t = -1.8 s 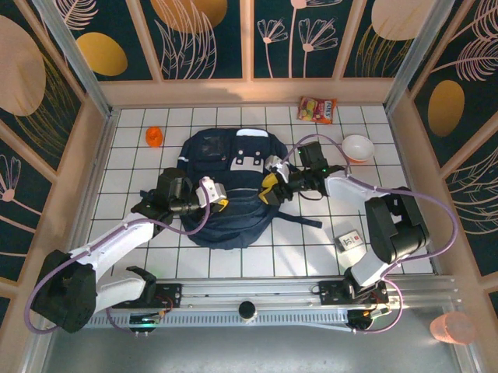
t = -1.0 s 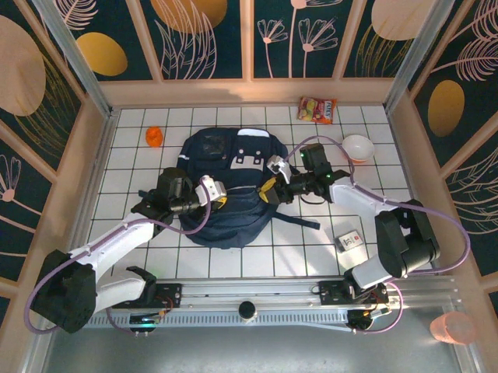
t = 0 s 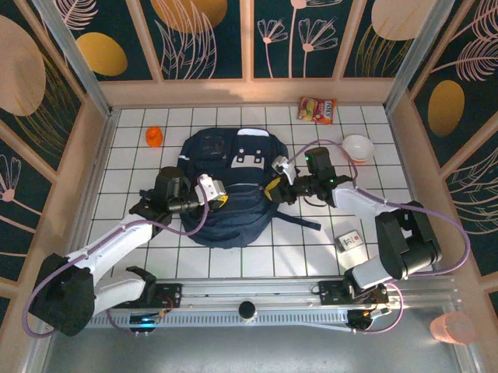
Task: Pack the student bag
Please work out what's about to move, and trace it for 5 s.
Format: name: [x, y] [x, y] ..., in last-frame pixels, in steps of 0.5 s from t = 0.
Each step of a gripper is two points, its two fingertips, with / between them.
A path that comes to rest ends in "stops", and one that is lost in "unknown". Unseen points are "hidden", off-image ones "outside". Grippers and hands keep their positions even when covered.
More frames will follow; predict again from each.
navy blue backpack: [232, 186] [232, 186] [233, 186] [233, 185] [234, 182] [239, 183] stops
robot's left gripper: [226, 195]/[226, 195] [226, 195]/[226, 195] [225, 193]/[225, 193] [225, 193]/[225, 193] [230, 186]/[230, 186] [240, 186]/[240, 186] [252, 184]/[252, 184] [257, 185]/[257, 185] [249, 190]/[249, 190] [252, 194]/[252, 194] [243, 185]/[244, 186]
robot's right gripper: [265, 193]/[266, 190] [259, 193]/[261, 188] [260, 198]/[261, 194] [260, 196]/[260, 196] [257, 191]/[257, 191] [258, 193]/[259, 193] [268, 187]/[268, 187] [264, 189]/[267, 190] [278, 182]/[285, 187] [269, 177]/[274, 185] [266, 176]/[266, 176]

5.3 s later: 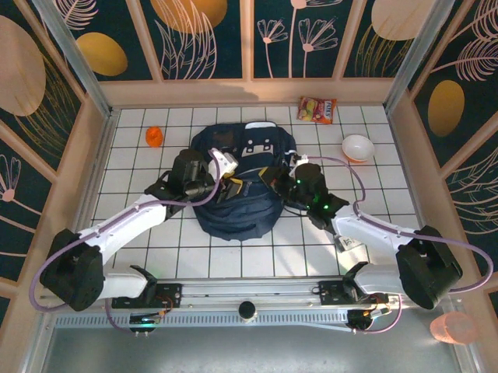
navy blue backpack: [242, 180] [242, 180] [242, 180] [245, 180] [249, 179] stops
robot's left gripper: [233, 173]/[240, 181] [222, 184]/[232, 185] [237, 198]/[246, 198] [231, 192]/[231, 192] [227, 196]/[234, 197] [243, 205]/[255, 207] [251, 191]/[261, 194] [255, 187]/[265, 191] [254, 186]/[266, 188] [248, 187]/[261, 185] [251, 188]/[263, 184]
robot's right gripper: [261, 173]/[261, 173] [257, 175]/[257, 175] [256, 174]/[256, 175] [266, 171]/[266, 171] [279, 169]/[280, 169] [268, 170]/[269, 171] [265, 169]/[266, 169] stops

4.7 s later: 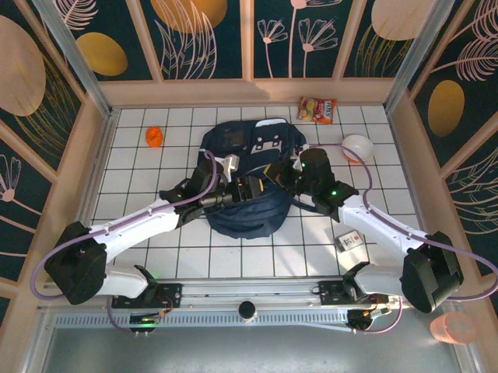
navy blue backpack: [250, 177] [251, 178] [253, 178] [254, 179] [255, 178] [256, 178] [257, 180] [259, 180] stops
robot's left gripper: [248, 188]/[261, 185] [251, 185]/[261, 182] [250, 183]/[258, 181] [253, 186]/[261, 181] [258, 187]/[264, 181] [266, 189]/[266, 188] [248, 193]/[248, 193] [244, 196]/[244, 196] [248, 193]/[248, 193] [238, 190]/[238, 190] [219, 180]/[219, 180]
robot's right gripper: [265, 171]/[265, 172] [262, 167]/[263, 167] [265, 168]/[265, 168] [265, 168]/[265, 168] [265, 168]/[265, 168] [267, 167]/[267, 168] [276, 167]/[276, 167] [270, 163]/[275, 170] [259, 172]/[265, 180] [263, 175]/[263, 175] [269, 168]/[269, 169]

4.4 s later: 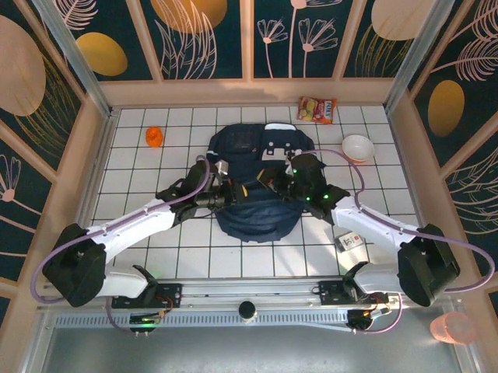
navy blue backpack: [259, 181] [262, 181] [265, 182] [258, 182] [252, 182] stops
small white labelled box: [349, 241] [349, 241] [349, 241] [349, 241] [349, 241] [349, 241] [349, 241] [349, 241] [348, 237] [339, 218] [296, 197]
robot's left gripper: [244, 192]/[244, 192] [221, 183]/[221, 183] [212, 162]/[227, 168] [246, 163]/[256, 181] [238, 154]/[238, 154] [228, 152]/[228, 152] [231, 153]/[231, 153] [233, 155]/[233, 155] [234, 155]/[234, 155] [235, 156]/[236, 156] [237, 157]/[238, 157]
robot's right gripper: [260, 177]/[260, 177] [269, 168]/[270, 169] [267, 162]/[267, 162] [260, 160]/[261, 160] [291, 147]/[301, 154] [335, 210]/[349, 223] [341, 228]/[354, 247] [340, 235]/[350, 249] [342, 232]/[350, 244] [336, 211]/[344, 223] [293, 190]/[301, 200]

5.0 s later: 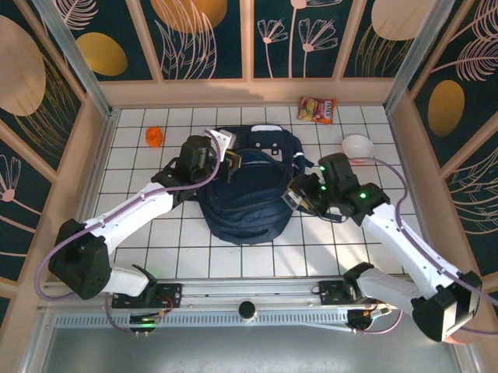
small white labelled box: [296, 197] [279, 189] [263, 180] [252, 177] [251, 178] [251, 180] hidden hidden hidden hidden hidden
robot's left gripper: [238, 157]/[238, 157] [244, 157]/[244, 157] [247, 158]/[247, 158] [247, 157]/[248, 157] [249, 162]/[250, 163] [246, 163]/[256, 178] [218, 182]/[231, 190] [225, 188]/[234, 200] [220, 192]/[225, 210] [235, 194]/[237, 204] [235, 202]/[235, 202]
robot's right gripper: [292, 189]/[300, 199] [251, 180]/[258, 191] [257, 169]/[262, 184] [264, 168]/[269, 185] [267, 158]/[270, 172] [271, 159]/[273, 165] [276, 162]/[276, 163] [279, 161]/[279, 162] stops

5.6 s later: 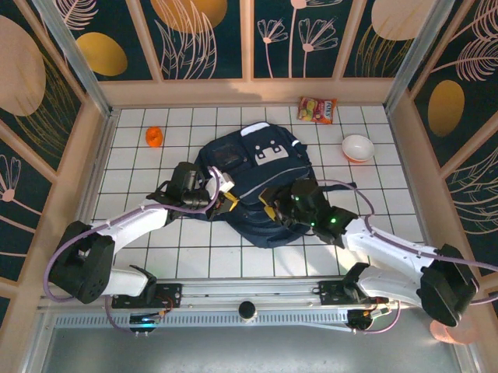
robot's left gripper: [235, 201]/[235, 201] [236, 202]/[236, 202] [243, 206]/[246, 211] [240, 190]/[244, 213] [250, 199]/[250, 199] [253, 200]/[253, 200] [255, 197]/[255, 197] [256, 195]/[256, 195] [256, 194]/[256, 194] [243, 184]/[245, 192] [207, 181]/[221, 179]
robot's right gripper: [261, 197]/[266, 207] [252, 197]/[253, 197] [247, 190]/[248, 190] [261, 191]/[262, 192] [259, 191]/[262, 192] [282, 188]/[291, 182] [267, 210]/[273, 203] [268, 209]/[275, 205] [274, 204]/[274, 204] [280, 200]/[280, 200] [271, 205]/[272, 205]

